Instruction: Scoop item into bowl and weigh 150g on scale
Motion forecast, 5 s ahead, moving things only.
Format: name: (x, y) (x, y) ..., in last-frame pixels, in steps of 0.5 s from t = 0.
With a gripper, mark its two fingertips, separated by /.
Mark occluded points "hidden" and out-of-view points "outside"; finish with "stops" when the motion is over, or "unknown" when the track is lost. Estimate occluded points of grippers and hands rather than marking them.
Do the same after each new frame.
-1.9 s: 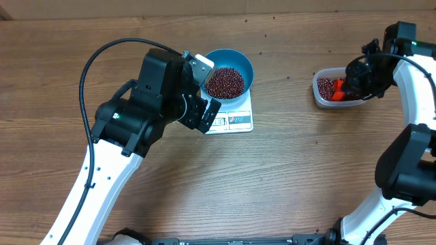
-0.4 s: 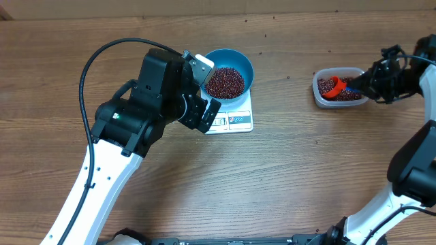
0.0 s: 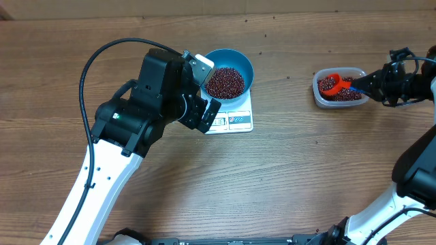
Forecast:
red scoop with blue handle: (336, 84) (331, 79) (324, 75) (288, 73) (251, 71) hidden hidden hidden hidden (232, 61) (232, 60)
robot's right gripper: (353, 86)/(353, 86) (354, 83)/(354, 83) (343, 78)/(343, 78) (304, 71)/(304, 71) (263, 65)/(263, 65) (245, 72)/(245, 72) (243, 66)/(243, 66) (242, 67)/(242, 67) (242, 66)/(242, 66) (239, 66)/(240, 66) (235, 67)/(235, 67)

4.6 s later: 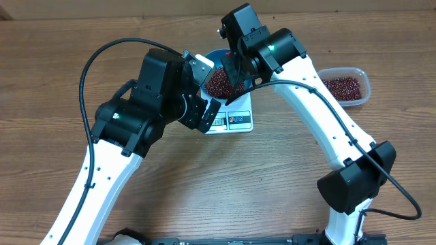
red scoop with blue handle: (232, 61) (232, 60) (231, 59) (230, 58) (249, 49) (299, 33) (350, 50) (348, 66) (345, 82) (339, 83) (333, 86)
robot's right gripper: (238, 66)/(238, 66) (235, 67)/(235, 67) (237, 63)/(237, 63) (237, 63)/(237, 63) (236, 61)/(236, 61) (321, 35)/(321, 35) (360, 60)/(360, 60) (354, 80)/(354, 80) (352, 82)/(352, 82) (345, 85)/(345, 85) (340, 87)/(340, 87)

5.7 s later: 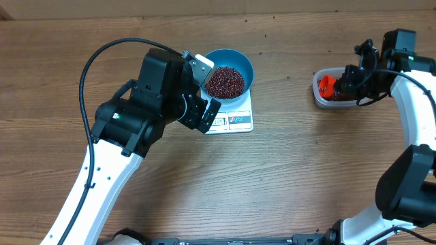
red scoop with blue handle: (331, 86) (333, 84) (333, 86) (333, 86) (337, 77) (340, 67) (298, 56) (243, 65) (241, 55) (239, 48) (237, 48)
robot's right gripper: (338, 87)/(338, 87) (345, 84)/(345, 84) (347, 87)/(347, 87) (338, 88)/(338, 88) (350, 85)/(350, 85) (354, 68)/(354, 68) (316, 58)/(316, 58) (258, 63)/(258, 63) (245, 55)/(245, 55) stops

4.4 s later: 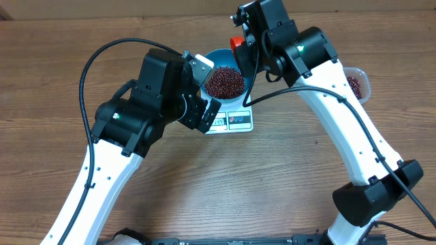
red scoop with blue handle: (240, 48) (237, 48) (234, 49) (232, 50) (231, 49) (231, 49) (231, 49) (272, 38) (337, 36) (346, 66) (339, 78)
robot's right gripper: (246, 54)/(246, 54) (244, 55)/(244, 55) (244, 55)/(244, 55) (241, 56)/(241, 56) (241, 55)/(241, 55) (241, 56)/(241, 55) (241, 55)/(241, 55) (262, 45)/(262, 45) (371, 39)/(371, 39) (354, 70)/(354, 70) (347, 79)/(347, 79)

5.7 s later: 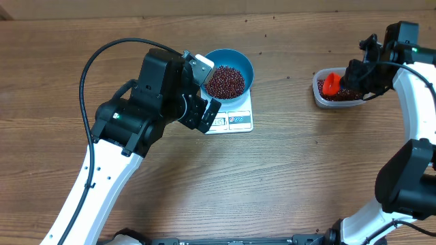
red scoop with blue handle: (335, 84) (333, 85) (332, 81) (332, 75) (332, 70) (275, 57) (241, 59) (238, 54) (233, 53) (242, 52) (290, 53)
robot's right gripper: (343, 83)/(343, 83) (341, 83)/(341, 83) (340, 86)/(340, 86) (349, 83)/(349, 83) (348, 70)/(348, 70) (289, 58)/(289, 58) (250, 64)/(250, 64) (244, 62)/(245, 62) (243, 61)/(243, 61) (254, 55)/(254, 54) (316, 44)/(316, 44)

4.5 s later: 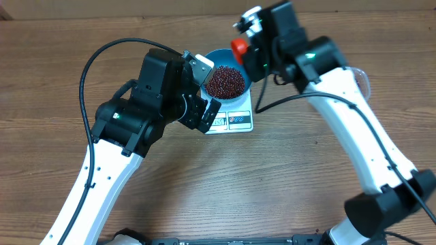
red scoop with blue handle: (242, 52) (290, 53) (337, 54) (347, 82) (347, 86) (347, 95) (341, 96) stops
robot's right gripper: (254, 55)/(254, 54) (316, 44)/(316, 44) (347, 59)/(347, 59) (357, 81)/(357, 81) (351, 83)/(356, 91) (341, 85)/(360, 112) (338, 84)/(362, 108) (348, 91)/(381, 107) (345, 103)/(378, 120) (338, 83)/(378, 86) (322, 114)/(360, 107)

